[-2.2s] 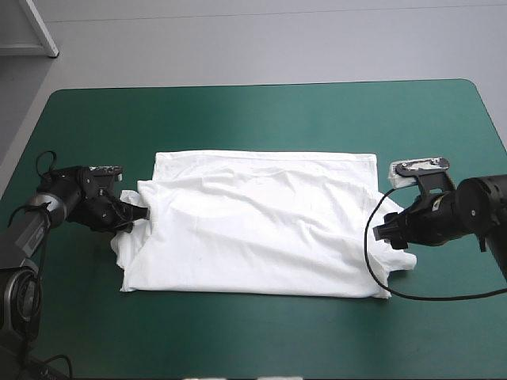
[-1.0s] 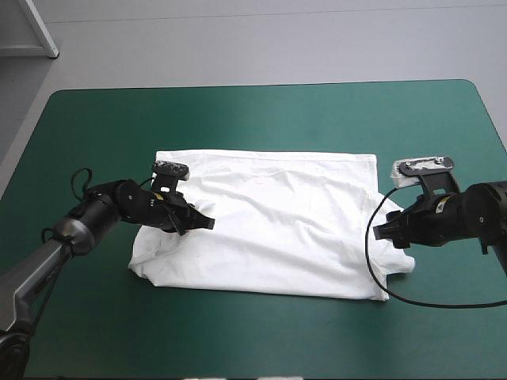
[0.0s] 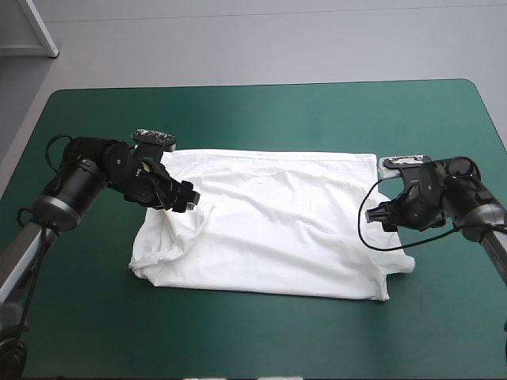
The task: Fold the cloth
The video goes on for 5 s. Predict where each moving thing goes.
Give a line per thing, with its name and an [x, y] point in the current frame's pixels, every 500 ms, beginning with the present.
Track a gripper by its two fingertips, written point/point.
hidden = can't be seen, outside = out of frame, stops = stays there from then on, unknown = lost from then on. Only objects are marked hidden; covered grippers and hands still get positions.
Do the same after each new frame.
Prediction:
left gripper: [180, 211]/[188, 184] [165, 206]/[173, 178] [152, 203]/[160, 172] [148, 202]/[157, 172] [148, 201]/[157, 171] [148, 203]/[158, 172] [143, 213]/[153, 183] [146, 248]/[155, 220] [157, 283]/[164, 267] [158, 281]/[162, 275] [156, 266]/[159, 261]
right gripper: [389, 230]/[384, 205] [391, 233]/[387, 208] [394, 235]/[391, 212] [398, 236]/[398, 222] [363, 240]/[362, 233] [329, 240]/[326, 225] [338, 253]/[332, 226] [364, 286]/[357, 256] [372, 307]/[364, 277] [364, 304]/[360, 287] [364, 292]/[362, 285]

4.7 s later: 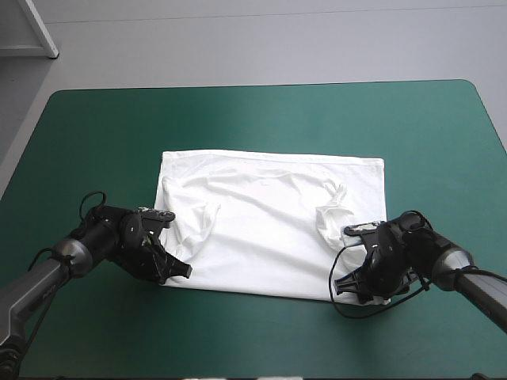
white cloth shirt: [268, 226] [269, 217] [269, 194] [269, 174] [269, 175] [269, 175] [269, 175] [268, 175] [267, 173] [266, 166] [261, 156]
left gripper: [158, 281]/[162, 275] [155, 255]/[158, 250] [162, 199]/[165, 194] [171, 151]/[174, 147] [179, 152]/[184, 141] [199, 135]/[205, 117] [246, 171]/[250, 163] [256, 179]/[260, 173] [257, 179]/[261, 173] [257, 179]/[261, 173] [266, 182]/[270, 176]
right gripper: [364, 301]/[362, 293] [364, 285]/[362, 280] [361, 218]/[359, 213] [356, 162]/[354, 157] [344, 166]/[342, 146] [386, 174]/[384, 147] [393, 190]/[395, 164] [374, 186]/[375, 170] [355, 175]/[356, 169] [354, 157]/[354, 151] [331, 129]/[331, 123]

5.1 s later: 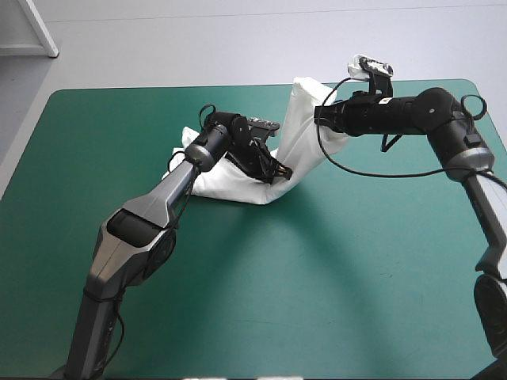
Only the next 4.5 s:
white cloth shirt: [260, 154] [255, 150] [229, 153] [215, 168] [210, 170] [210, 170] [210, 170] [248, 175] [330, 178] [390, 186]
left gripper: [268, 182]/[272, 177] [242, 154]/[246, 148] [139, 162]/[143, 157] [84, 212]/[87, 207] [94, 212]/[98, 206] [87, 212]/[90, 204] [82, 216]/[85, 205] stops
right gripper: [326, 124]/[327, 118] [320, 115]/[321, 109] [245, 113]/[246, 106] [191, 152]/[191, 145] [222, 149]/[222, 127] [256, 193]/[256, 165] [253, 193]/[254, 179] [294, 192]/[293, 184] [381, 191]/[379, 184] [443, 210]/[442, 202]

